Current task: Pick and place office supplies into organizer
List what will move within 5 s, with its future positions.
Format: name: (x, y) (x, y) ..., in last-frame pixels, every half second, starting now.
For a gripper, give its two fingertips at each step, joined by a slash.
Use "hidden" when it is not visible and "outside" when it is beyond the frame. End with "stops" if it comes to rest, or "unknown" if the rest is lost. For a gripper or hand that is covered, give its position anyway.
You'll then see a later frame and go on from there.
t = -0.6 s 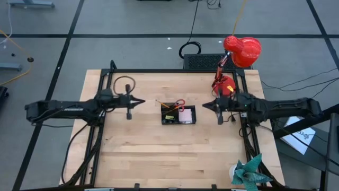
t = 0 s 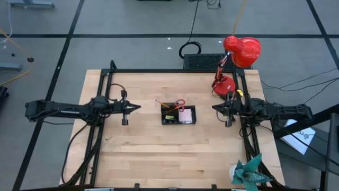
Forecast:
robot's left gripper: (141, 106)/(141, 106) (137, 105)/(137, 105) (134, 110)/(134, 110) (131, 109)/(131, 109) (130, 116)/(130, 116) stops

